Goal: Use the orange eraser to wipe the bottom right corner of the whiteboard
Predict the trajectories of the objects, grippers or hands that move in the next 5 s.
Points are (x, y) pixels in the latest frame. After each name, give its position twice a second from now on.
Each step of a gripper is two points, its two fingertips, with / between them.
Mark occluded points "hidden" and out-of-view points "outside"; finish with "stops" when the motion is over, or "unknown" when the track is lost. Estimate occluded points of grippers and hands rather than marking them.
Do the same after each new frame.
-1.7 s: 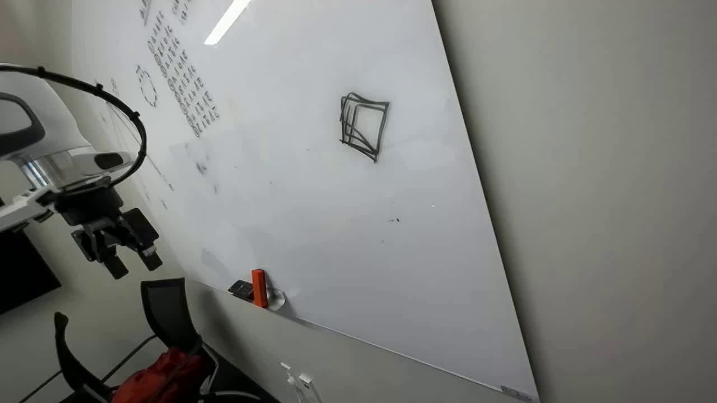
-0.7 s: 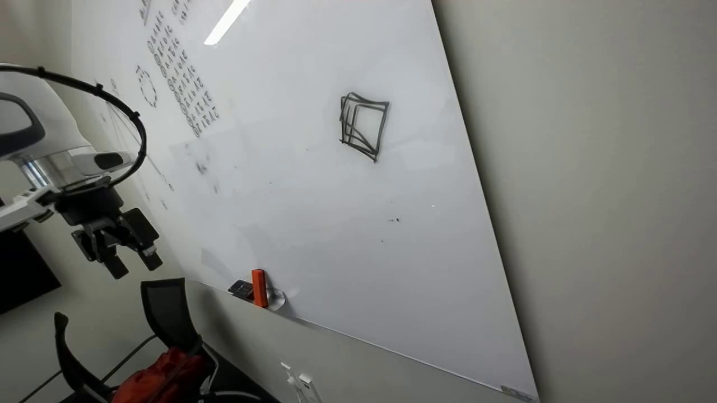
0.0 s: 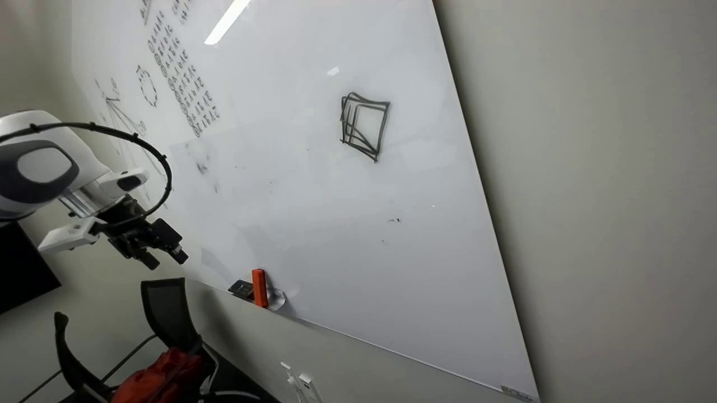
gripper: (185, 259)/(158, 265) (190, 269)/(165, 274) (187, 273)/(165, 277) (194, 283)/(176, 283) (213, 283)/(196, 280) (216, 289)/(199, 285) (223, 284)/(207, 280) (239, 293)/(222, 290) (242, 294)/(224, 291) (251, 290)/(234, 287) (255, 283)/(239, 280)

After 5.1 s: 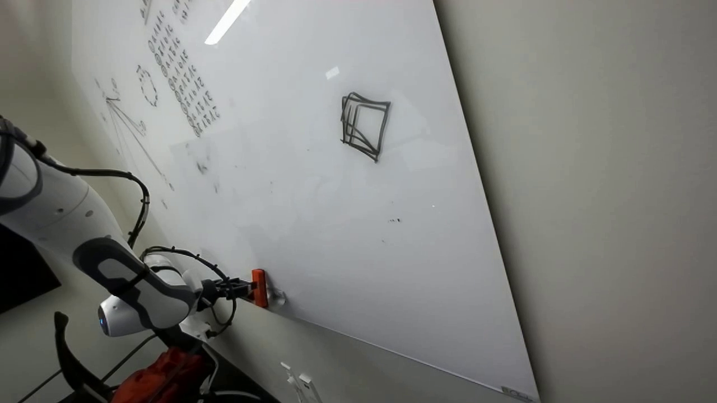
gripper: (255, 285)/(238, 282) (258, 287)/(242, 284) (262, 290)/(246, 288) (265, 290)/(249, 286) (265, 291)/(250, 288) (265, 292)/(250, 288) (264, 292)/(250, 288) (263, 292)/(251, 289) (264, 291)/(252, 288) (263, 290)/(255, 287) (261, 283)/(253, 281)

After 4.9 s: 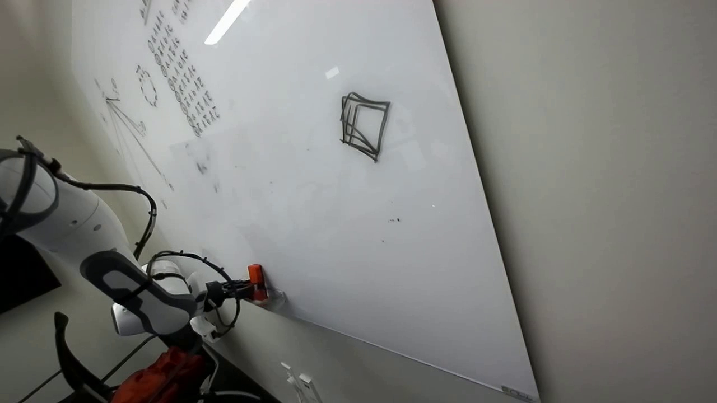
orange eraser: (258, 282) (249, 260) (240, 238) (235, 218) (245, 208) (257, 192) (273, 166) (301, 146) (331, 127) (349, 118) (341, 133)
gripper: (262, 285)/(254, 283) (251, 257)/(243, 256) (245, 221)/(236, 222) (238, 223)/(227, 227) (244, 222)/(233, 225) (264, 189)/(253, 193) (280, 166)/(265, 174) (299, 155)/(285, 163) (346, 117)/(330, 123) (362, 126)/(340, 129) (350, 144)/(325, 148)

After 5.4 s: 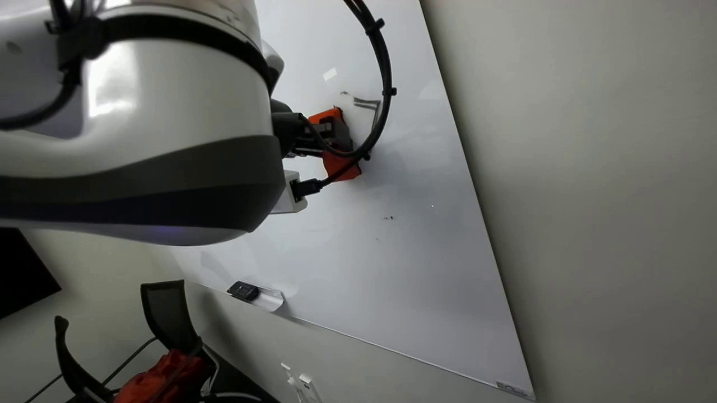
orange eraser: (335, 144) (347, 121) (384, 77) (363, 98) (333, 130) (294, 162) (276, 177) (272, 186) (247, 217) (232, 245) (229, 257)
gripper: (347, 147)/(322, 152) (358, 126)/(331, 133) (402, 70)/(370, 82) (392, 85)/(362, 96) (359, 121)/(333, 127) (302, 165)/(280, 170) (278, 185)/(258, 189) (282, 186)/(263, 189) (250, 220)/(236, 223) (238, 246)/(225, 249) (240, 248)/(228, 249)

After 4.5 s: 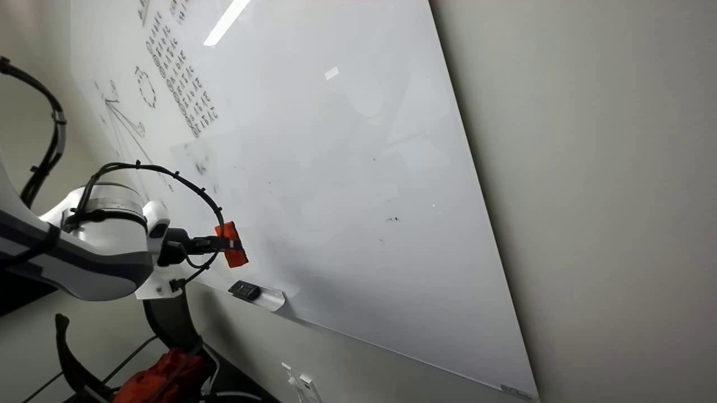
orange eraser: (232, 244) (229, 256) (226, 268) (222, 277) (227, 275) (227, 277) (224, 282) (240, 280) (257, 277) (258, 280) (259, 285)
gripper: (238, 246)/(225, 249) (240, 246)/(228, 248) (229, 271)/(219, 270) (227, 280)/(218, 278) (232, 277)/(222, 276) (233, 278)/(222, 278) (228, 284)/(218, 284) (247, 279)/(237, 280) (265, 273)/(256, 275) (264, 280)/(255, 279) (264, 287)/(256, 285)

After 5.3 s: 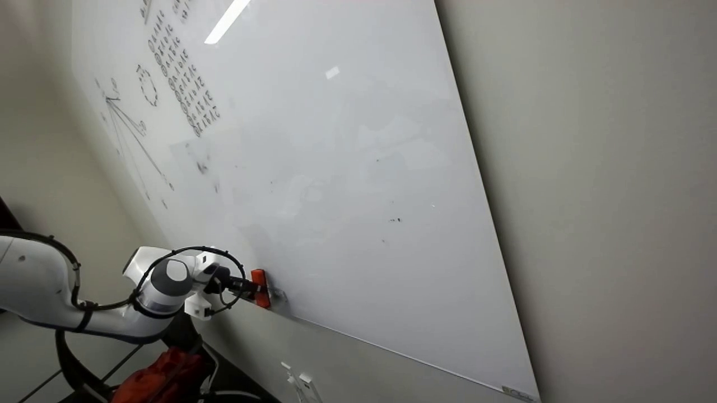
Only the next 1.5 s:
gripper: (265, 288)/(257, 287) (266, 285)/(252, 284) (253, 281)/(239, 283) (233, 270)/(217, 277)

